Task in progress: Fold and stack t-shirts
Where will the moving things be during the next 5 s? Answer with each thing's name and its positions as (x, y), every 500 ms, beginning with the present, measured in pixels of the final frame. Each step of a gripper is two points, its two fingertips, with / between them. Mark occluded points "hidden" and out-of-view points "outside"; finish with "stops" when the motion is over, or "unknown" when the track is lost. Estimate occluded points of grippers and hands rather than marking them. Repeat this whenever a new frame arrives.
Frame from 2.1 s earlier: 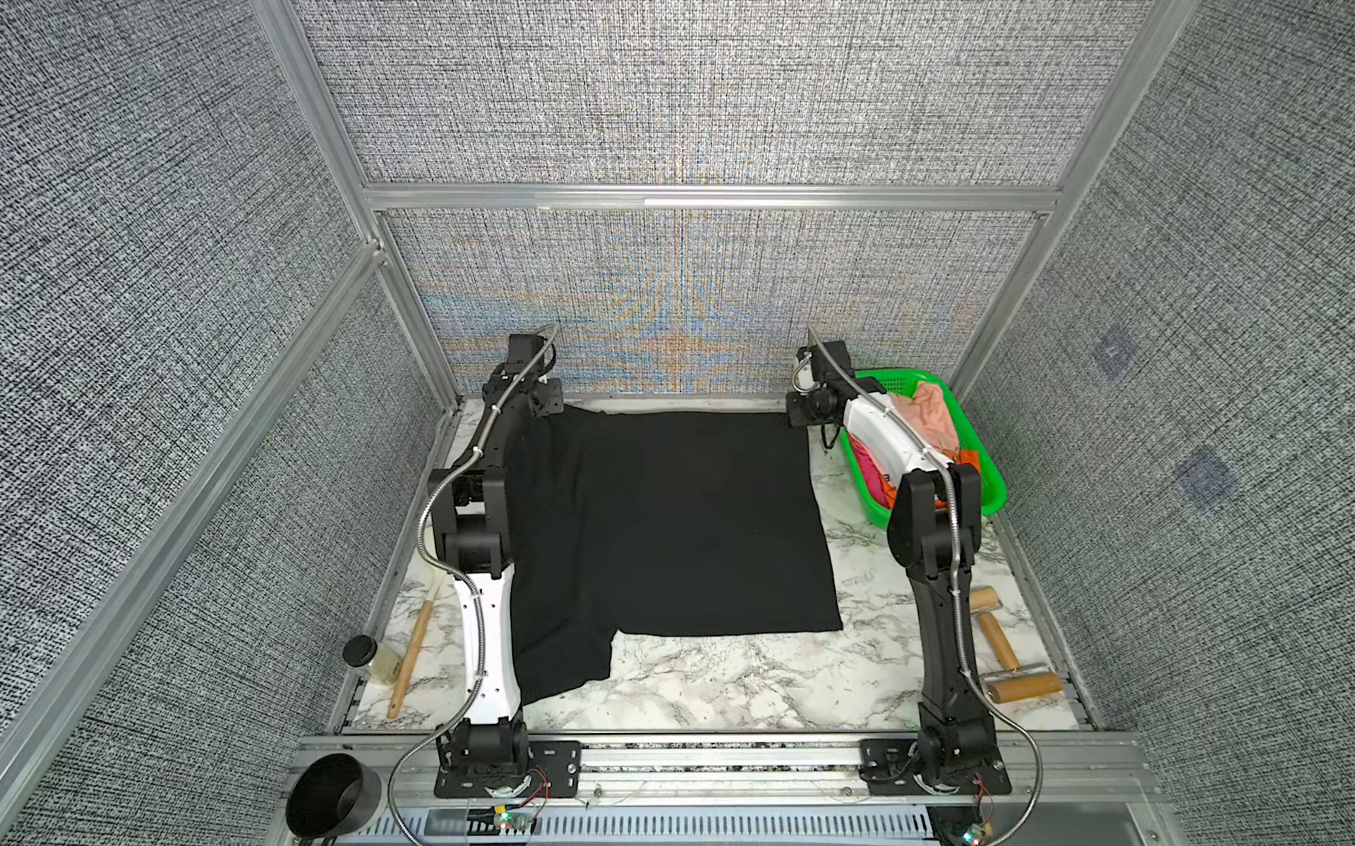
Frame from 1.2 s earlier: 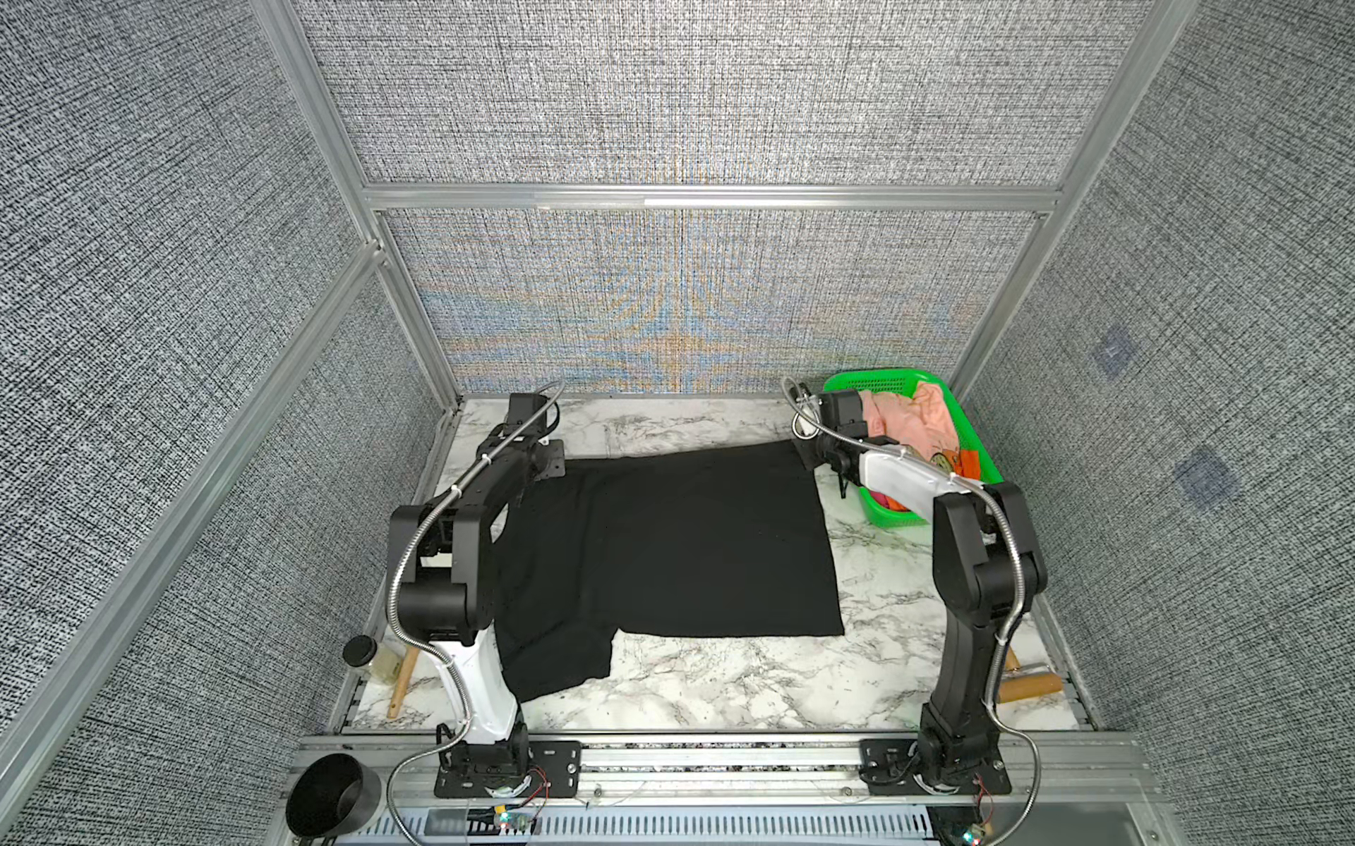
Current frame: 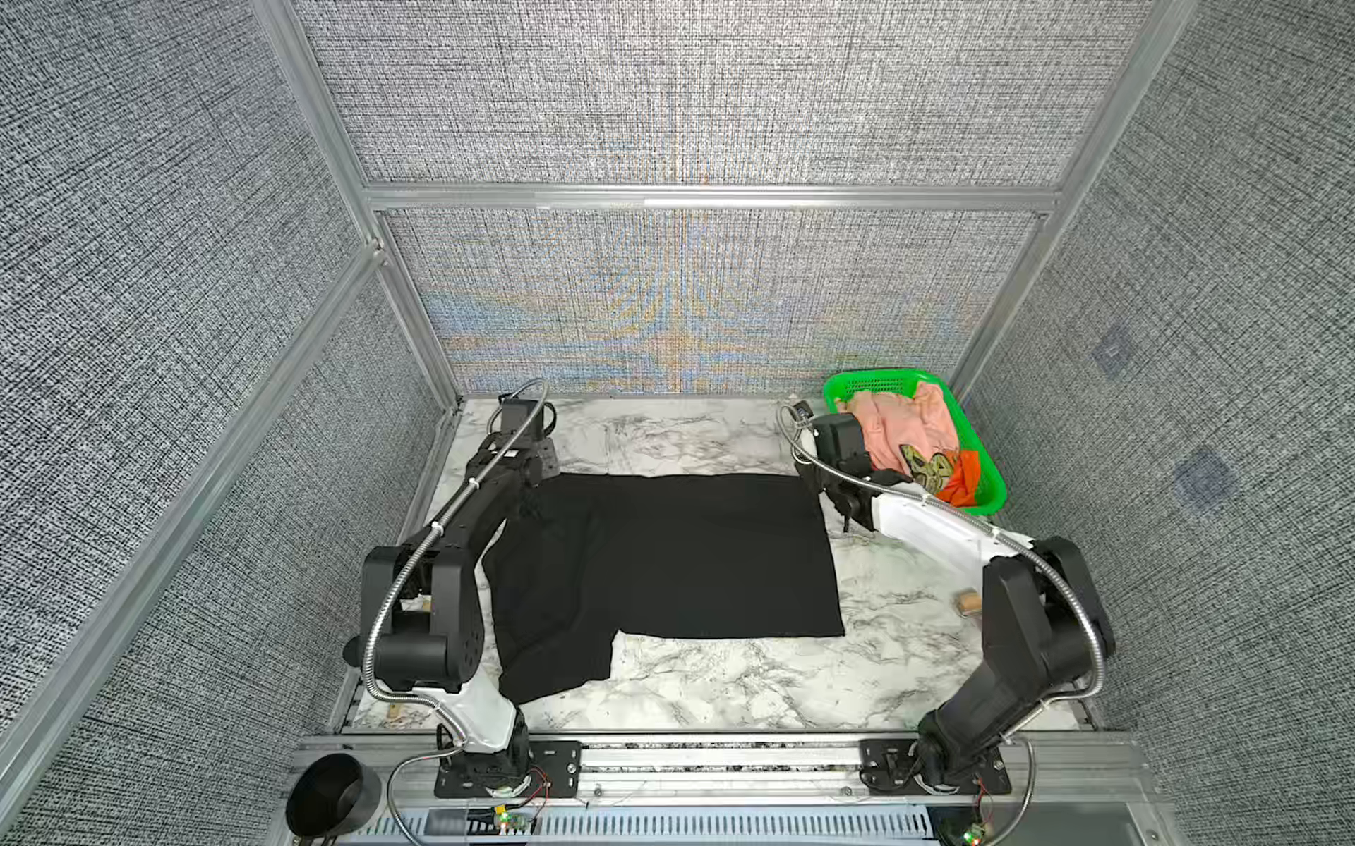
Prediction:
left gripper: (533, 480)/(553, 474) (531, 483)/(554, 472) (538, 492)/(561, 480) (551, 488)/(574, 478) (570, 478)/(593, 470) (588, 481)/(611, 475) (594, 485)/(617, 477) (593, 500)/(618, 488) (590, 546)/(617, 531) (583, 583)/(610, 566) (557, 551)/(583, 535)
right gripper: (805, 482)/(821, 493) (789, 488)/(811, 497) (786, 507)/(810, 515) (788, 511)/(813, 520) (788, 508)/(813, 516) (788, 508)/(813, 516) (788, 508)/(813, 516) (787, 506)/(812, 514) (784, 498)/(810, 506) stops

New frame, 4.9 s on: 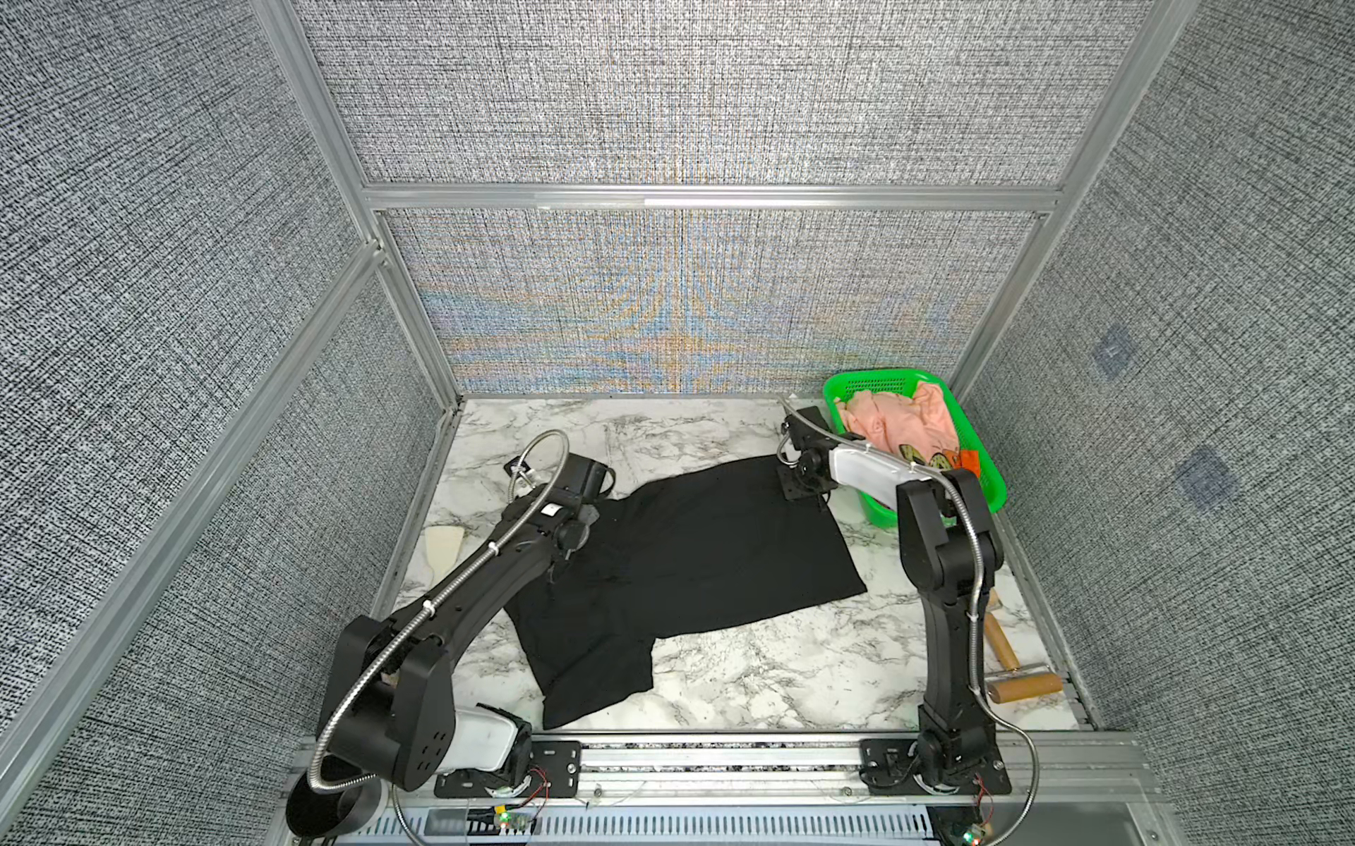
black t-shirt: (673, 569) (673, 569) (673, 569) (673, 569) (673, 569) (673, 569) (673, 569) (673, 569) (673, 569) (667, 555) (660, 537)
left gripper: (555, 567)/(580, 550) (567, 489)/(597, 476) (563, 529)/(595, 514) (552, 549)/(587, 536) (539, 566)/(574, 551) (533, 527)/(563, 512) (521, 503)/(546, 486) (522, 510)/(549, 491) (525, 504)/(547, 488) (523, 479)/(542, 465) (521, 452)/(537, 439)
right gripper: (785, 493)/(811, 499) (785, 493)/(811, 499) (785, 493)/(811, 499) (785, 493)/(811, 499) (785, 493)/(811, 499) (786, 491)/(811, 498) (788, 486)/(813, 495) (784, 464)/(807, 474) (782, 465)/(801, 476) (786, 466)/(804, 475) (793, 464)/(810, 472)

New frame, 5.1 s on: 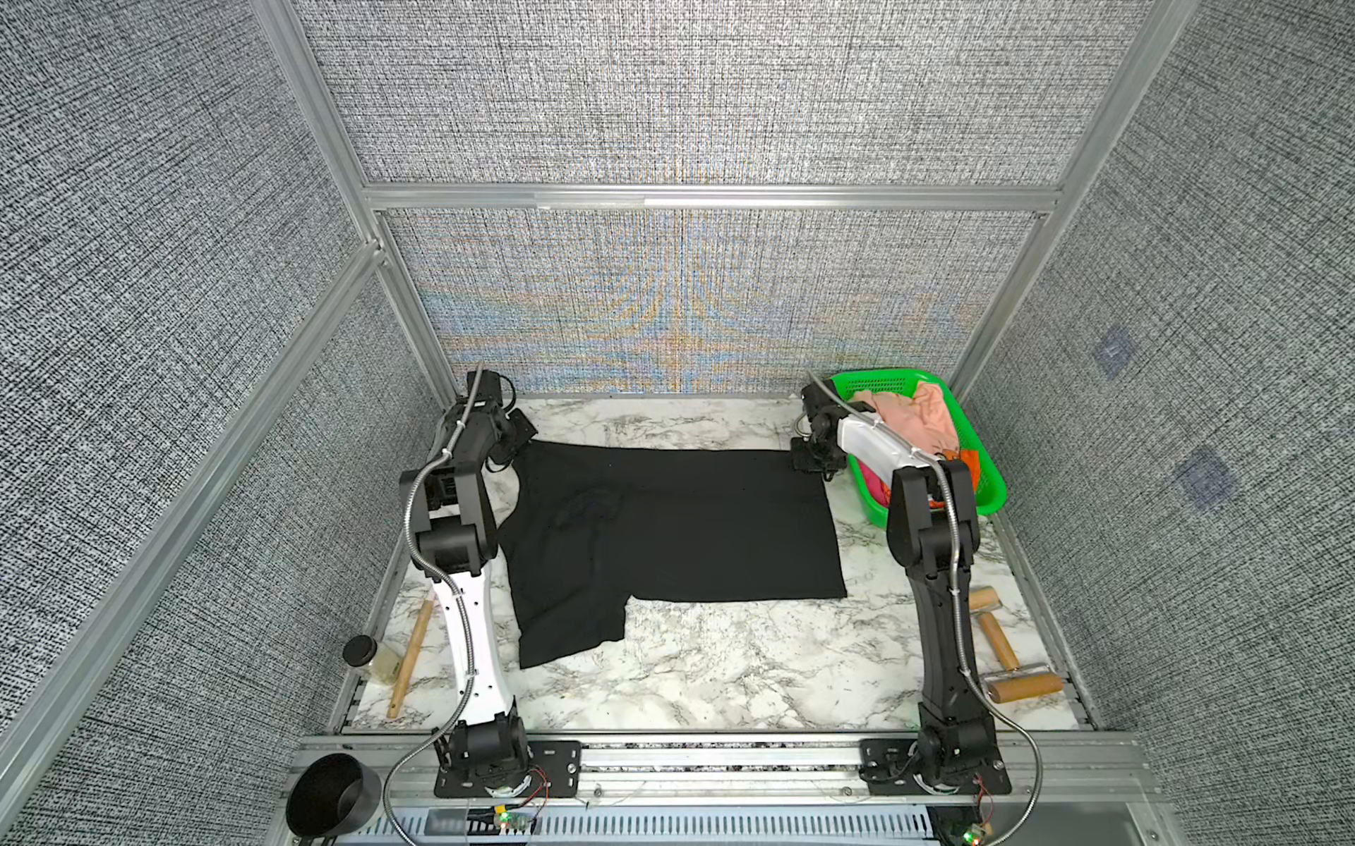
left gripper: (521, 446)/(536, 434) (523, 441)/(539, 426) (528, 486)/(550, 466) (543, 599)/(577, 571) (543, 647)/(586, 621) (542, 650)/(589, 628) (539, 651)/(582, 631) (538, 651)/(567, 633) (543, 647)/(561, 636) (549, 643)/(561, 633) (555, 623)/(568, 613)
right gripper: (794, 463)/(811, 472) (798, 446)/(815, 457) (801, 470)/(817, 484) (822, 548)/(832, 567) (828, 571)/(837, 590) (828, 574)/(837, 592) (825, 575)/(833, 591) (824, 574)/(830, 585) stops

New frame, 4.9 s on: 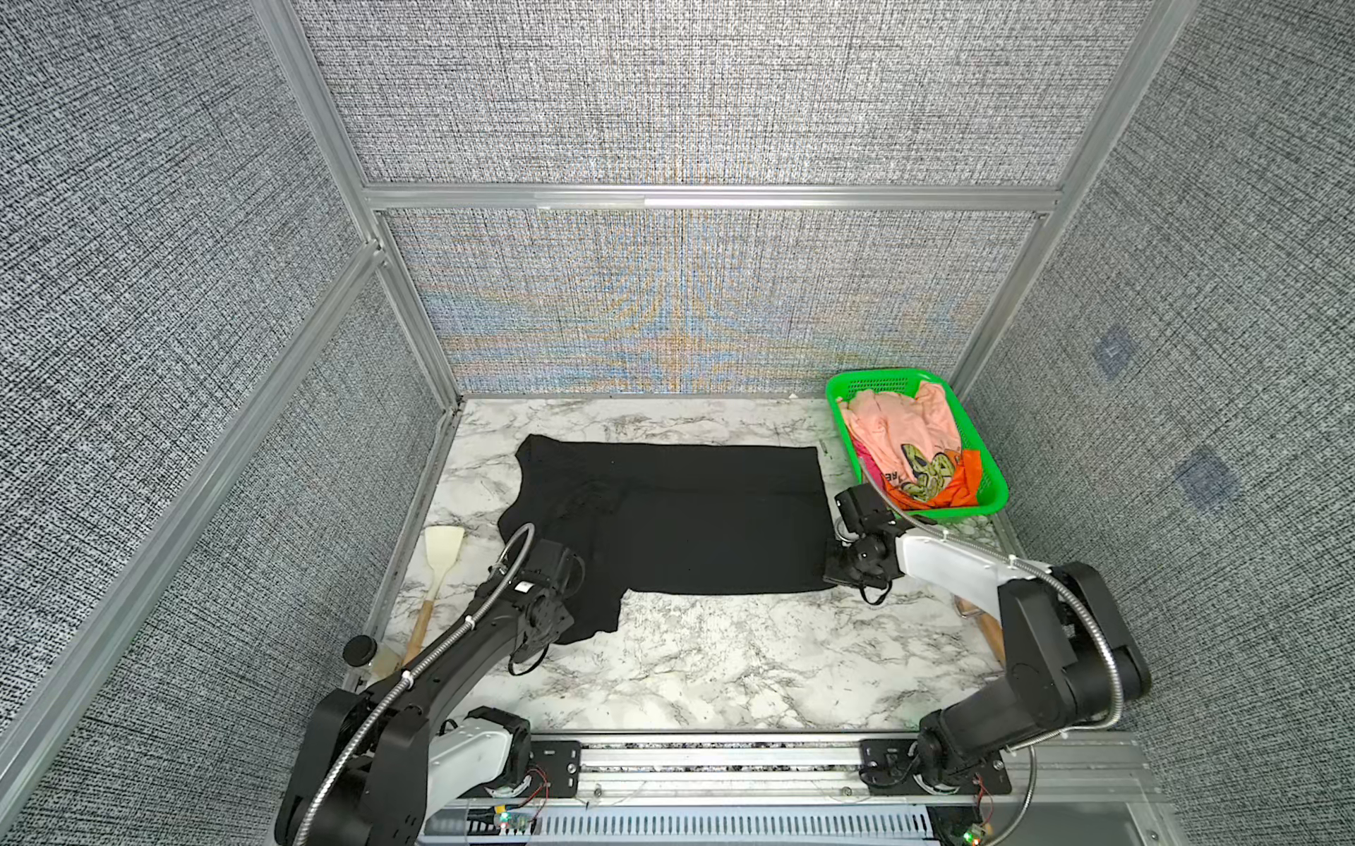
black t-shirt: (658, 527) (663, 520) (667, 503) (667, 491) stops
left gripper: (553, 639)/(565, 628) (563, 580)/(574, 571) (550, 522)/(561, 516) (544, 484)/(553, 480) (550, 476)/(559, 474) (553, 468)/(562, 466) (556, 460)/(565, 458) (561, 449)/(570, 447) (566, 444)/(576, 442) (569, 444)/(583, 440) (563, 442)/(589, 430)
right gripper: (826, 571)/(830, 580) (826, 565)/(830, 573) (830, 544)/(834, 552) (830, 520)/(834, 529) (826, 501)/(830, 510) (823, 496)/(827, 505) (820, 492)/(824, 500) (819, 487)/(824, 495) (819, 485)/(824, 494) (817, 486)/(824, 498) (817, 500)/(829, 516)

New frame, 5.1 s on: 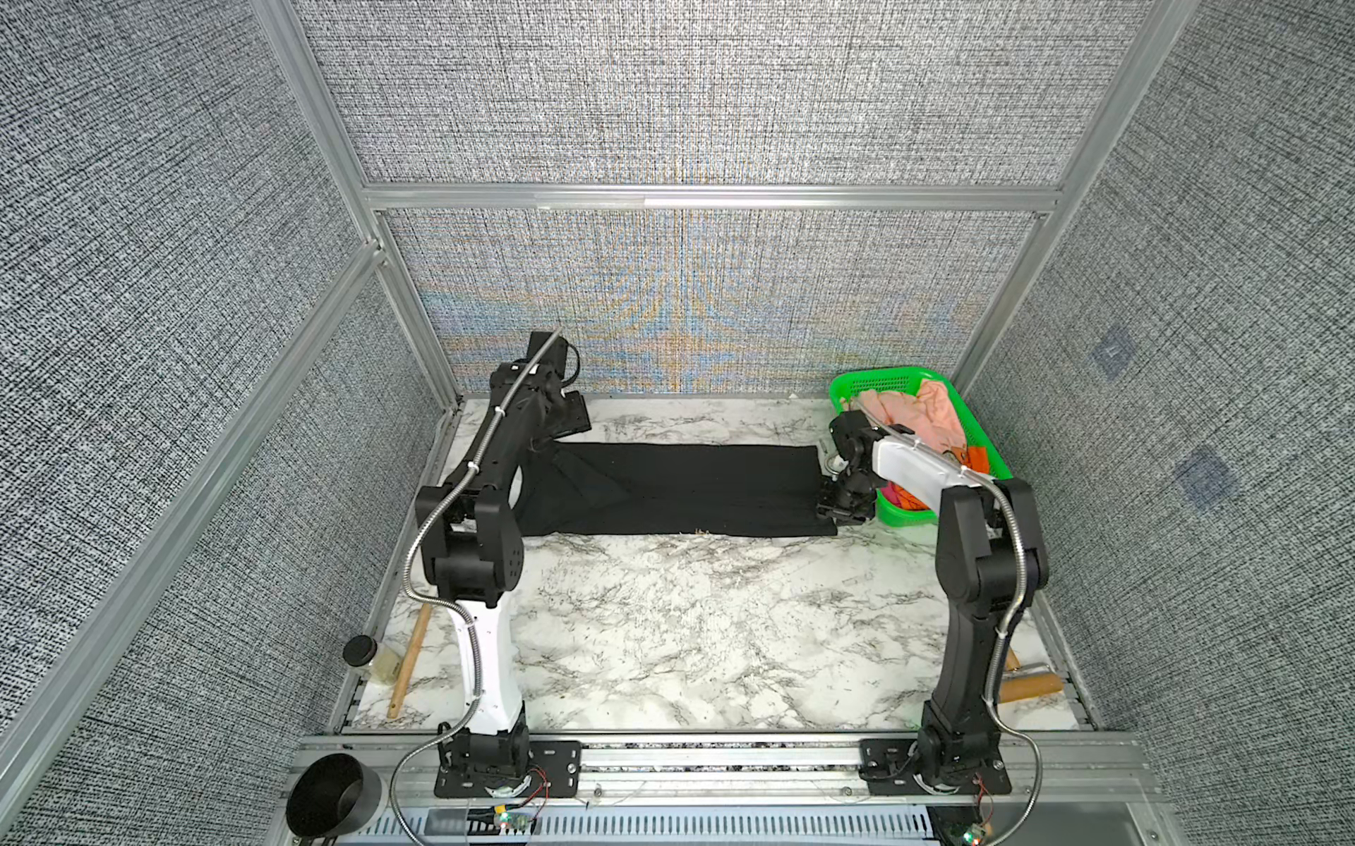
left gripper: (561, 442)/(591, 427) (561, 482)/(593, 465) (559, 486)/(593, 470) (557, 491)/(591, 474) (553, 497)/(588, 481) (548, 503)/(584, 489) (544, 511)/(582, 496) (542, 505)/(578, 489) (559, 505)/(595, 486) (567, 489)/(600, 470) (574, 472)/(605, 453)
right gripper: (817, 503)/(830, 520) (813, 499)/(828, 516) (813, 489)/(830, 508) (815, 489)/(832, 508) (819, 480)/(836, 501) (824, 472)/(840, 495) (819, 464)/(836, 488) (817, 448)/(834, 474) (792, 459)/(809, 482) (784, 462)/(802, 484) (776, 466)/(796, 486)

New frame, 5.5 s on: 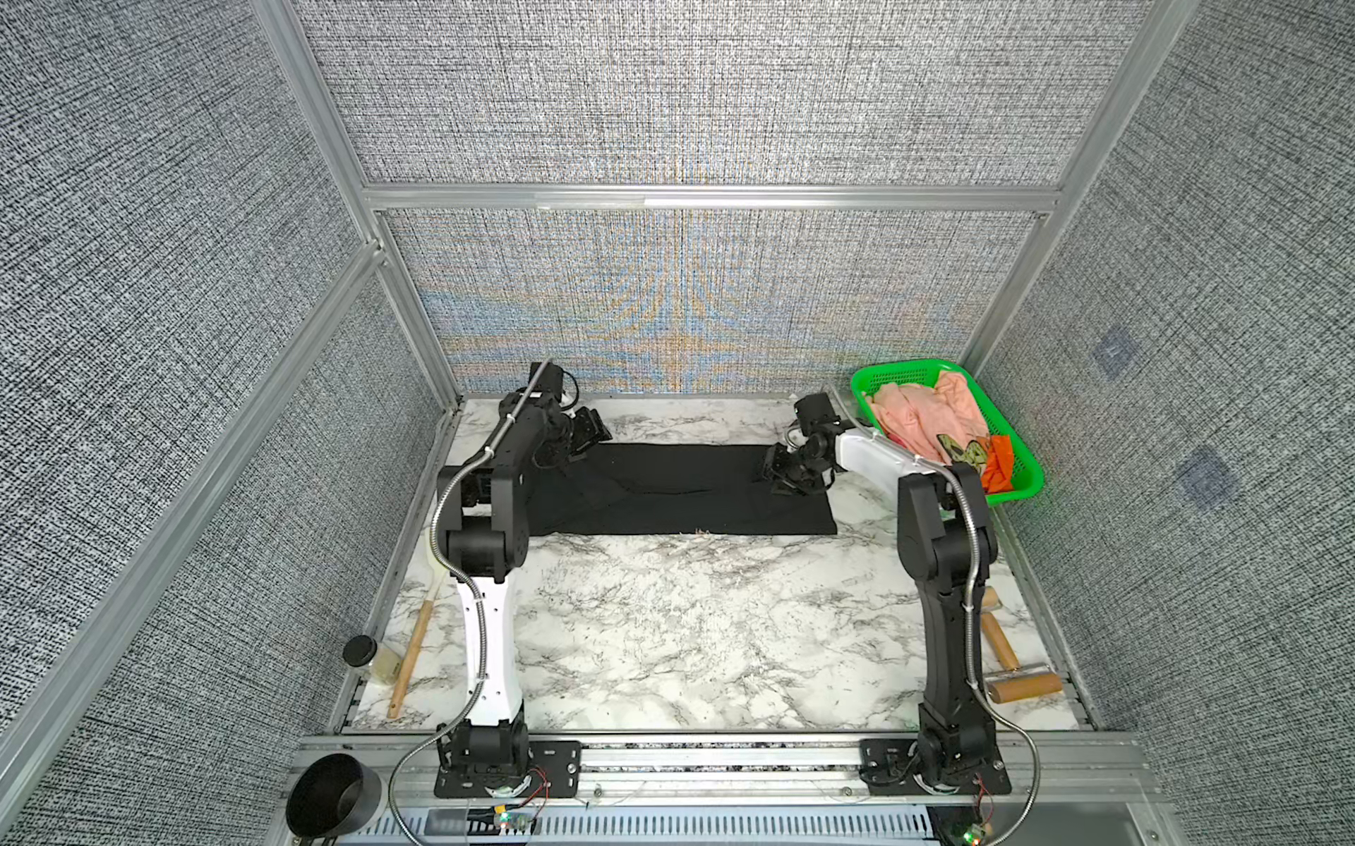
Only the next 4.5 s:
black t-shirt: (669, 489) (669, 489) (673, 491) (686, 503) (701, 522) (714, 537) (716, 550) stops
left gripper: (582, 455)/(610, 436) (568, 463)/(590, 446) (564, 461)/(582, 447) (585, 442)/(601, 428) (625, 428)/(640, 413) (673, 429)/(688, 415) (690, 434)/(707, 417) (688, 438)/(706, 415) (682, 482)/(703, 453) (684, 675)/(697, 649)
right gripper: (769, 470)/(790, 489) (769, 466)/(787, 481) (772, 477)/(789, 489) (768, 518)/(785, 532) (745, 563)/(765, 578) (724, 596)/(745, 611) (733, 632)/(754, 649) (756, 610)/(766, 632) (794, 632)/(796, 658) (790, 643)/(796, 668)

